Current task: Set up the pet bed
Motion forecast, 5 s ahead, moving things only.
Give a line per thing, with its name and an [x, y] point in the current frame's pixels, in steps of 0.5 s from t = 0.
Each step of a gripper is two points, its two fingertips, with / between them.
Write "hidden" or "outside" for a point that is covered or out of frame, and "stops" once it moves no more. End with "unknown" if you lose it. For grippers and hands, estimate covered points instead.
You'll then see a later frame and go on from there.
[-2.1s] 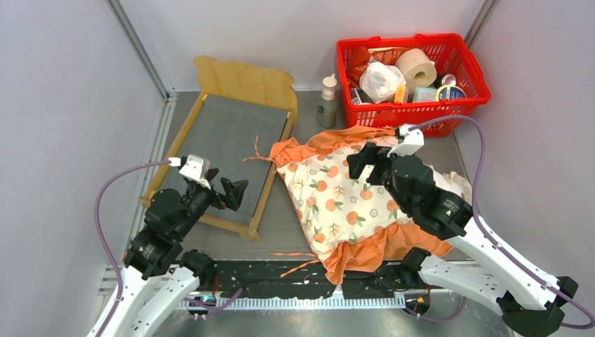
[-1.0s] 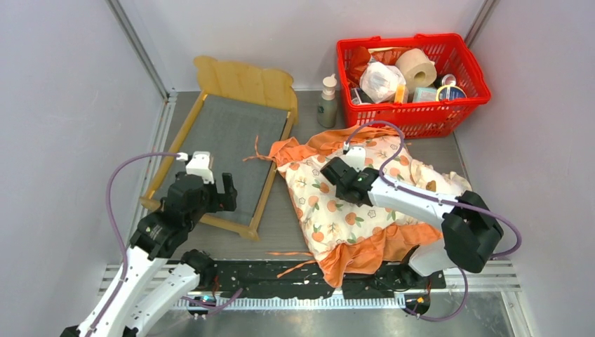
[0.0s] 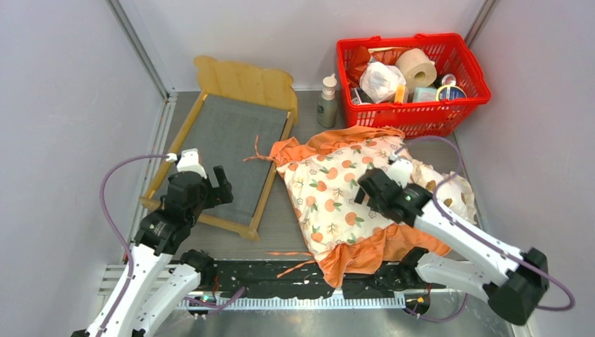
orange-print ruffled cushion: [356, 200] [352, 198] [344, 189] [322, 174] [233, 148] [226, 161] [227, 155] [226, 152] stops
small cream frilled pillow: [439, 193] [436, 196] [426, 206] [419, 219] [423, 219] stops
robot's left gripper: [201, 190]/[230, 185] [207, 191]/[235, 187] [181, 183]/[211, 173] [135, 168]/[166, 150] [103, 178]/[137, 157] [165, 187]/[196, 176] [187, 196]/[216, 186] [201, 200]/[228, 193] [179, 180]/[208, 171] [210, 204]/[235, 200] [214, 210]/[238, 204]
robot's right gripper: [364, 197]/[391, 207] [370, 209]/[373, 210] [350, 172]/[351, 172] [305, 124]/[306, 124] [217, 93]/[218, 92] [224, 135]/[225, 134] [227, 124]/[227, 124] [252, 143]/[267, 137] [277, 175]/[292, 170] [268, 226]/[283, 214] [262, 221]/[270, 214]

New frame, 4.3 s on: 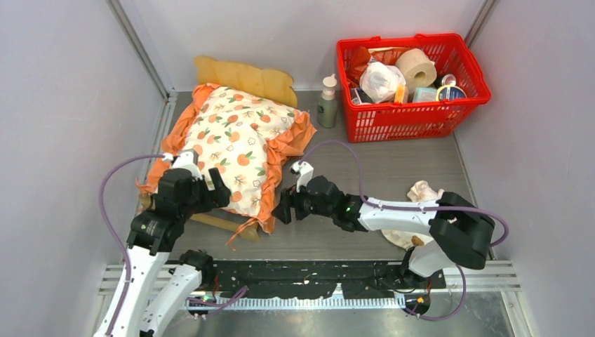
robot's left gripper: [204, 196]/[230, 191] [213, 209]/[238, 204] [213, 209]/[238, 203] [216, 200]/[240, 200] [222, 195]/[245, 199] [223, 187]/[245, 193] [231, 191]/[250, 196] [227, 189]/[246, 192] [223, 189]/[244, 190] [233, 196]/[250, 198] [242, 204]/[255, 206]
robot's right gripper: [273, 213]/[288, 204] [263, 232]/[278, 219] [267, 210]/[267, 209] [257, 186]/[257, 186] [257, 177]/[258, 177] [254, 168]/[255, 167] [254, 161]/[254, 161] [250, 155]/[250, 154] [259, 170]/[259, 169] stops

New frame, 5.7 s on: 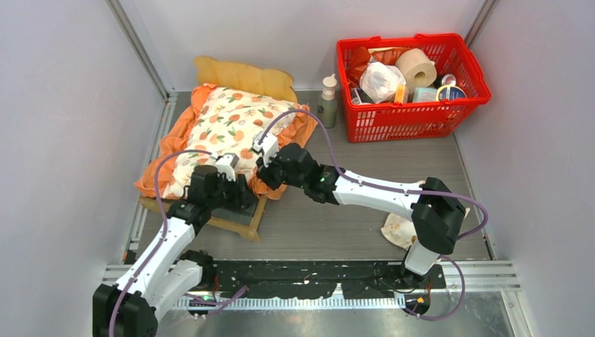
orange-print ruffled cushion: [228, 144] [228, 144] [228, 144] [228, 145] [228, 146] [229, 146] [229, 147] [229, 148] [229, 149] [229, 151] [232, 158]
robot's left gripper: [246, 196]/[256, 197] [249, 195]/[261, 198] [258, 195]/[258, 195] [249, 198]/[249, 199] [251, 203]/[251, 203] [250, 204]/[250, 204] [249, 207]/[249, 207] [249, 208]/[249, 208] [249, 209]/[249, 209] [249, 211]/[249, 211] [247, 224]/[247, 224]
robot's right gripper: [257, 174]/[258, 173] [256, 175]/[257, 174] [257, 176]/[258, 175] [255, 179]/[260, 174] [269, 192]/[285, 178] [287, 221]/[298, 210] [263, 223]/[273, 210] [257, 217]/[267, 207] [260, 208]/[261, 208] [275, 225]/[275, 224] [284, 239]/[285, 239]

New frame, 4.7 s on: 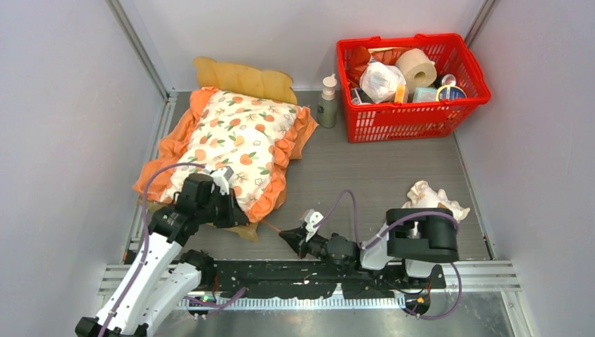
robot's left gripper: [248, 219]/[248, 219] [249, 225]/[249, 225] [267, 224]/[267, 224] [258, 230]/[265, 228] [250, 214]/[256, 219] [267, 227]/[268, 240] [263, 234]/[261, 248] [266, 240]/[264, 248] [269, 238]/[269, 239] [285, 230]/[285, 230] [293, 234]/[293, 234]

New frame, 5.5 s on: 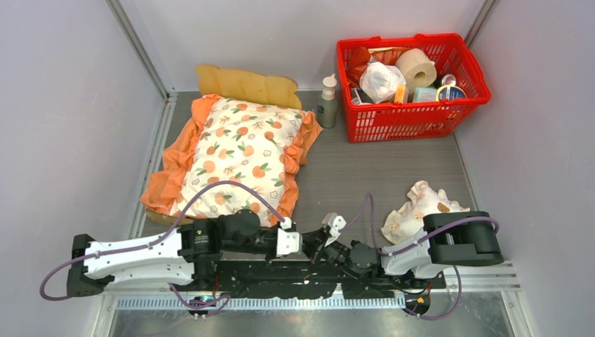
robot's left gripper: [305, 248]/[305, 248] [303, 256]/[303, 256] [294, 256]/[294, 256] [291, 258]/[291, 258] [291, 261]/[291, 261] [297, 261]/[296, 263] [292, 232]/[290, 260] [276, 221]/[279, 241] [280, 223]/[282, 239] [287, 229]/[288, 232] [281, 227]/[281, 227]
robot's right gripper: [291, 236]/[291, 235] [291, 238]/[291, 237] [275, 256]/[276, 255] [279, 211]/[279, 211] [285, 215]/[285, 215] [279, 223]/[280, 223] [280, 223]/[281, 223] [283, 224]/[283, 223] [286, 226]/[286, 226] [286, 227]/[286, 226] [290, 232]/[297, 219]

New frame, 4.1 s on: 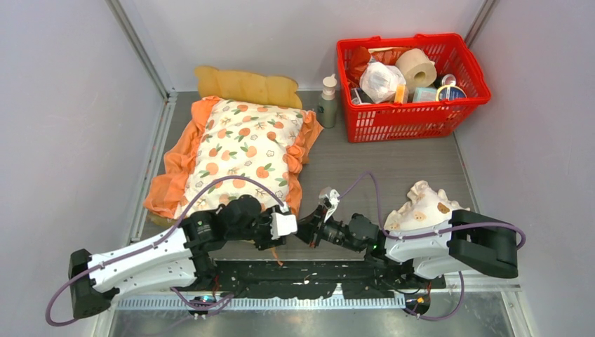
robot's left gripper: [283, 224]/[285, 240] [286, 229]/[286, 229] [280, 228]/[280, 228] stops
robot's right gripper: [286, 226]/[286, 226] [285, 227]/[287, 223] [289, 238]/[298, 225] [273, 260]/[282, 243] [280, 246]/[280, 246] [289, 224]/[290, 223] [279, 217]/[279, 217] [282, 215]/[282, 214] [278, 217]/[279, 217] [269, 215]/[269, 215] [278, 211]/[278, 211]

